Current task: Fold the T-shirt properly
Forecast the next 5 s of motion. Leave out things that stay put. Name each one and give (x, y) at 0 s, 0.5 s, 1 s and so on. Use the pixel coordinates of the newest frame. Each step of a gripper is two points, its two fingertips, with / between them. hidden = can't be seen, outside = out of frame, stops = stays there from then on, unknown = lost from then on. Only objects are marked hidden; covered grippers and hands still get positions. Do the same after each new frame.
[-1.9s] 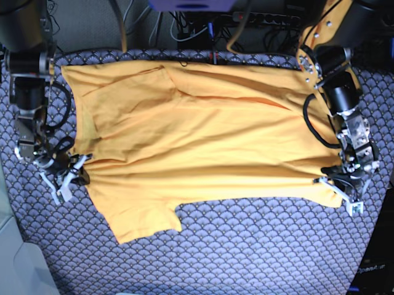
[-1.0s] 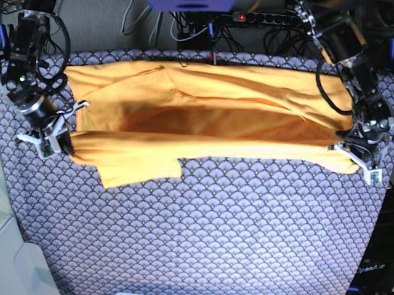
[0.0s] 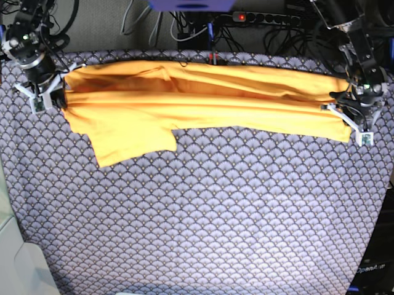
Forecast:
robot's left gripper: (347, 123)/(346, 123) (343, 123)/(342, 122) (346, 120)/(345, 120) (348, 117)/(336, 114) (362, 110)/(344, 108) (376, 105)/(348, 105) (380, 103)/(353, 104) stops
robot's right gripper: (65, 106)/(64, 106) (66, 90)/(65, 90) (70, 83)/(69, 83) (78, 79)/(61, 84) (40, 95)/(24, 97) (59, 148)/(43, 153) (97, 142)/(83, 148) (101, 149)/(87, 154) (114, 149)/(100, 156) (106, 154)/(105, 154) (100, 144)/(99, 145)

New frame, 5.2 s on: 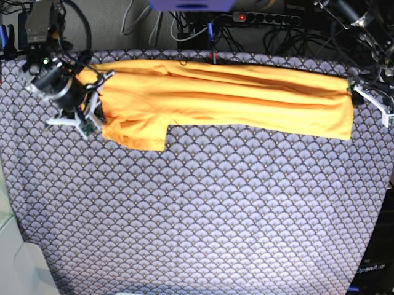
robot's left gripper: (382, 104)/(355, 106) (385, 103)/(358, 104) (388, 95)/(361, 97) (388, 94)/(361, 96) (388, 94)/(361, 96) (388, 95)/(361, 97) (388, 98)/(361, 100) (389, 100)/(362, 103) outside/(377, 106) outside/(382, 105) outside/(380, 108)
robot's right gripper: (104, 122)/(103, 123) (100, 85)/(99, 86) (93, 81)/(92, 82) (86, 80)/(79, 85) (87, 82)/(77, 89) (84, 100)/(83, 100) (50, 117)/(49, 118) (70, 104)/(69, 105) (77, 93)/(76, 94) (79, 84)/(71, 88) (49, 96)/(39, 100)

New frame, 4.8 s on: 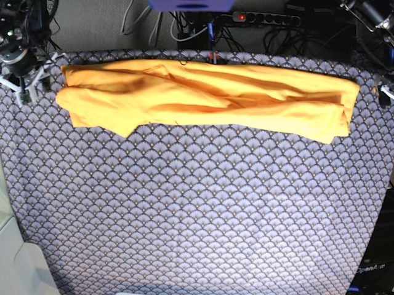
robot's left gripper: outside/(383, 106) (393, 130)/(367, 134) (348, 151)/(319, 148) (340, 143)/(329, 142) (344, 139)/(327, 137) (345, 134)/(326, 133) (338, 129)/(320, 129) (330, 127)/(329, 127) (346, 117)/(344, 117) (348, 109)/(347, 109) (354, 106)/(342, 106)
robot's right gripper: (51, 89)/(40, 93) (56, 98)/(45, 102) (56, 99)/(45, 103) (54, 102)/(43, 106) (54, 103)/(43, 107) (54, 103)/(43, 106) (54, 103)/(43, 106) (54, 103)/(43, 106) (55, 103)/(43, 106) (55, 102)/(44, 106) (59, 107)/(48, 110)

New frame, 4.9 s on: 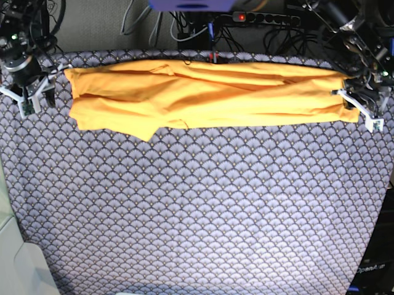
yellow T-shirt: (207, 96) (207, 96) (207, 96) (207, 96) (208, 97) (212, 98) (213, 98) (204, 98) (193, 99) (187, 99) (185, 99)
robot's left gripper: (352, 106)/(344, 106) (355, 106)/(342, 106) (377, 105)/(349, 107) (365, 100)/(335, 104) (352, 103)/(341, 104) (355, 105)/(353, 105) (349, 121)/(347, 121) (312, 132)/(310, 132) (253, 132)/(251, 131) (230, 127)/(227, 126) (214, 131)/(211, 131)
robot's right gripper: (55, 105)/(44, 109) (71, 106)/(60, 111) (76, 106)/(65, 111) (77, 106)/(65, 111) (76, 106)/(64, 111) (76, 106)/(64, 111) (95, 106)/(84, 111) (105, 98)/(103, 99) stops

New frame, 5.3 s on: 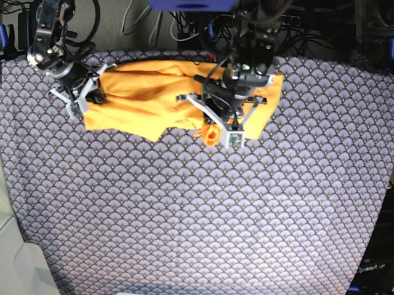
yellow T-shirt: (184, 99) (178, 99) (175, 98) stops
robot's left gripper: (207, 121)/(204, 120) (177, 125)/(174, 125) (167, 119)/(164, 119) (180, 121)/(160, 117) (243, 116)/(225, 116) (248, 121)/(230, 122) (257, 132)/(239, 134) (290, 135)/(273, 139) (306, 135)/(289, 140) (326, 133)/(311, 140) (352, 119)/(339, 129)
robot's right gripper: (105, 99)/(103, 100) (104, 101)/(102, 102) (104, 101)/(102, 102) (102, 101)/(100, 102) (93, 108)/(90, 109) (79, 112)/(68, 116) (87, 115)/(69, 120) (87, 107)/(72, 109) (103, 103)/(88, 105) (103, 99)/(101, 100) (99, 110)/(96, 111)

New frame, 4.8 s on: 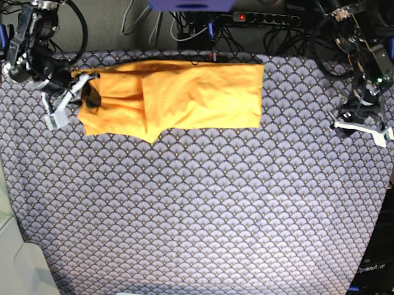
yellow T-shirt: (171, 98) (176, 99) (190, 100) (203, 100) (212, 101) (219, 99) (220, 99) (221, 96) stops
robot's left gripper: (351, 126)/(338, 135) (363, 111)/(350, 121) (381, 107)/(368, 116) (380, 101)/(367, 109) (380, 102)/(367, 110) (379, 99)/(366, 108) (377, 97)/(364, 105) (377, 97)/(364, 106) (377, 97)/(364, 105) (369, 100)/(356, 107) (367, 99)/(353, 106)
robot's right gripper: (99, 104)/(97, 104) (109, 103)/(106, 104) (144, 104)/(141, 106) (182, 112)/(180, 114) (215, 100)/(213, 102) (241, 88)/(240, 90) (246, 95)/(243, 99) (271, 82)/(264, 96) (265, 93)/(259, 109) (228, 96)/(228, 98) (235, 102)/(229, 120)

